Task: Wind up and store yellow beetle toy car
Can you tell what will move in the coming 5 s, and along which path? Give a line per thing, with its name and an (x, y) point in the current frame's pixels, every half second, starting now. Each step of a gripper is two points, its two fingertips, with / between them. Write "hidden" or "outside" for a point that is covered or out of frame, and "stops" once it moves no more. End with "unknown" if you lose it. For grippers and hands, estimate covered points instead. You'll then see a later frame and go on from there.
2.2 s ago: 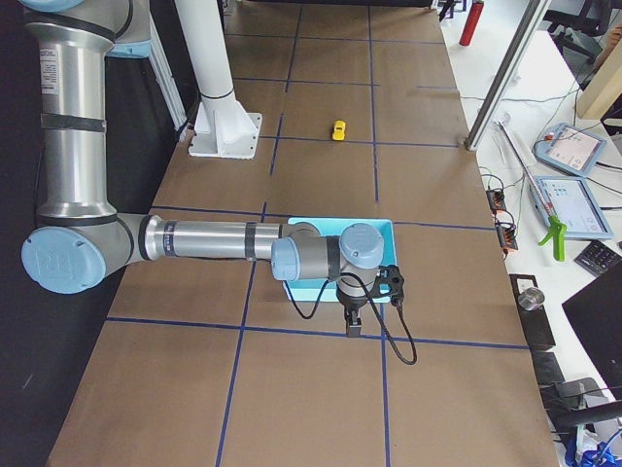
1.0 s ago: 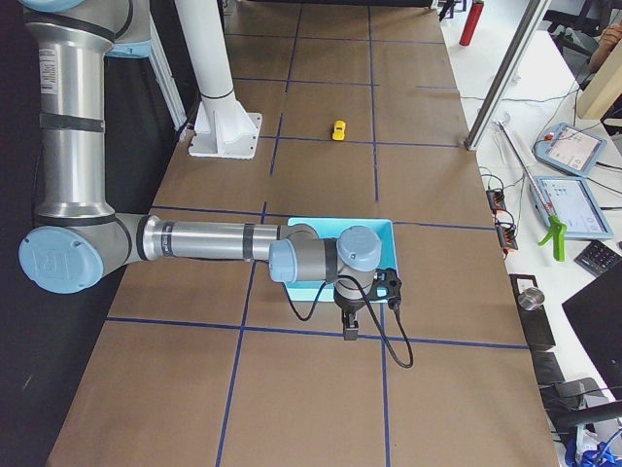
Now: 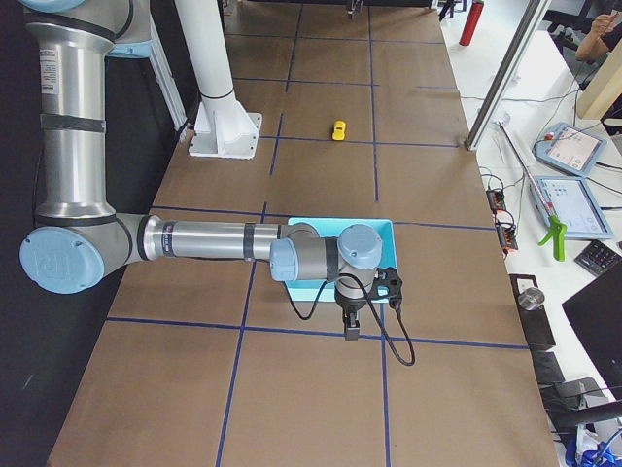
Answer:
robot's left gripper: (358, 24)/(349, 30) (358, 49)/(343, 52) (344, 80)/(324, 80) (343, 107)/(322, 106) (346, 114)/(323, 111) (357, 110)/(335, 107) (354, 118)/(333, 116) (349, 132)/(328, 130) (347, 136)/(327, 133) (345, 139)/(330, 138) (343, 140)/(331, 138)

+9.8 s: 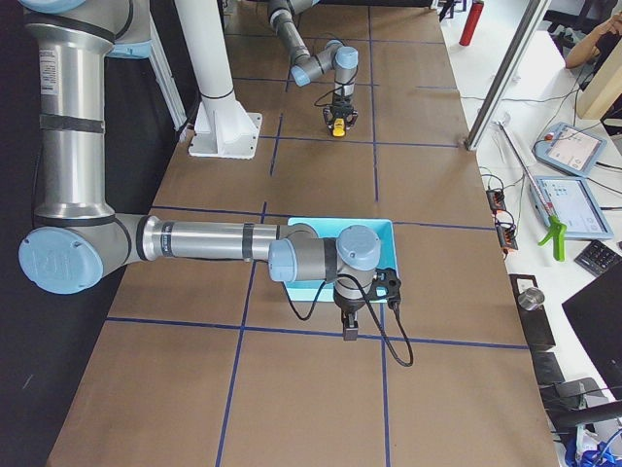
yellow beetle toy car: (338, 127) (337, 122) (336, 118) (335, 115) (335, 111) (334, 109) (333, 108) (333, 107) (331, 114) (329, 130) (327, 145)
robot's left gripper: (343, 136)/(332, 135) (342, 132)/(331, 131) (341, 128)/(330, 127) (340, 125)/(329, 124) (340, 122)/(329, 121) (339, 119)/(328, 117) (338, 117)/(327, 116) (337, 117)/(326, 115) (337, 117)/(326, 115) (340, 116)/(322, 113) (340, 116)/(321, 113)

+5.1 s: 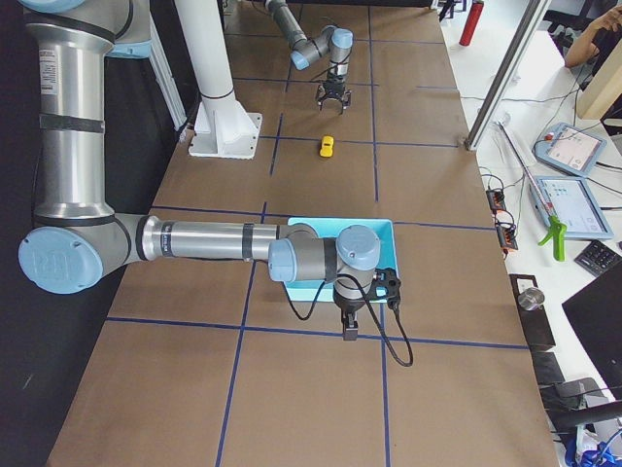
yellow beetle toy car: (327, 147) (325, 157) (324, 167) (323, 178) stops
robot's left gripper: (340, 116)/(321, 114) (340, 117)/(321, 114) (340, 116)/(321, 114) (346, 111)/(327, 109) (360, 93)/(341, 93) (376, 69)/(357, 72) (382, 43)/(366, 48) (375, 18)/(365, 27) (355, 7)/(350, 15) outside/(338, 3) outside
robot's right gripper: (344, 301)/(347, 334) (344, 301)/(347, 334) (344, 301)/(347, 334) (344, 301)/(347, 334) (344, 301)/(347, 334) (344, 301)/(347, 334) (344, 300)/(347, 333) (344, 300)/(347, 333) (345, 294)/(349, 326) (351, 249)/(361, 277) (354, 190)/(370, 210)

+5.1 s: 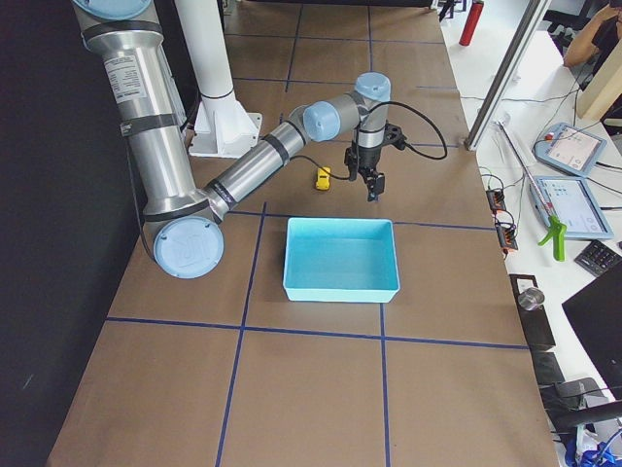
yellow beetle toy car: (323, 178) (323, 178) (323, 178) (323, 178) (323, 178) (323, 178) (323, 178) (323, 177) (323, 176) (327, 172) (340, 163)
robot's right gripper: (352, 184)/(369, 203) (328, 163)/(349, 176) (303, 160)/(327, 166) (301, 167)/(325, 169) (306, 172)/(329, 173) (311, 171)/(334, 171) (313, 178)/(335, 178) (312, 174)/(334, 174) (315, 174)/(327, 174) (323, 157)/(336, 158) (338, 162)/(352, 163)

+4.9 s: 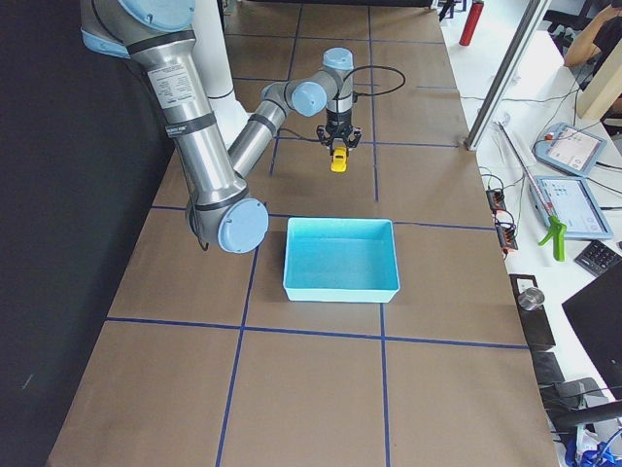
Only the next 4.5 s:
yellow beetle toy car: (339, 159) (346, 183) (353, 207) (359, 231) (347, 249) (338, 260) (332, 267) stops
robot's right gripper: (336, 159)/(350, 160) (341, 181)/(356, 181) (350, 203)/(365, 204) (351, 225)/(367, 226) (336, 244)/(352, 246) (328, 251)/(343, 252) (323, 259)/(338, 260) (321, 260)/(340, 261) (320, 245)/(348, 246) (329, 231)/(357, 240)

